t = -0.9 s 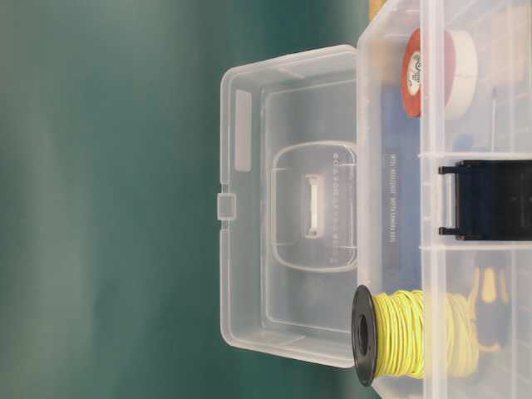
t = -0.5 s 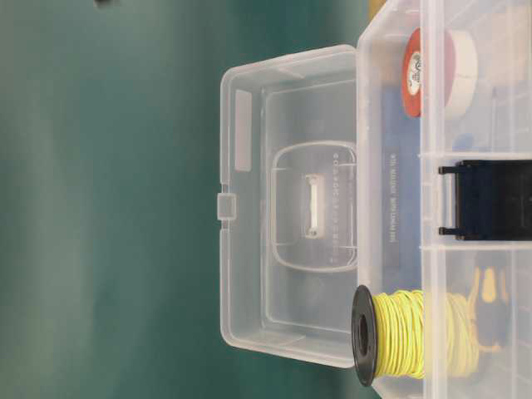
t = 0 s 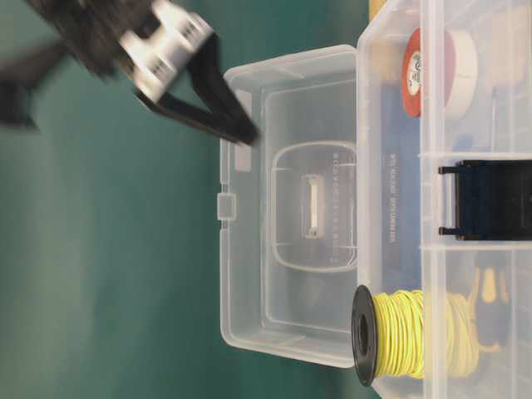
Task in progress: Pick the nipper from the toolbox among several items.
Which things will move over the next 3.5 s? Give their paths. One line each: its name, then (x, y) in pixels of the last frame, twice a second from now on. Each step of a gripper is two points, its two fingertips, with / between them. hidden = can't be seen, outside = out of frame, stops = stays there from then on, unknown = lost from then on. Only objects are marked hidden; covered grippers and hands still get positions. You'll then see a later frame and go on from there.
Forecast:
blue-handled nipper pliers: (471, 208) (471, 208) (471, 208) (397, 204) (304, 181) hidden hidden hidden
black and white robot gripper: (252, 144)/(257, 135) (399, 185)/(403, 175) (448, 193)/(451, 180) (390, 192)/(393, 179) (295, 162)/(301, 148) outside outside outside

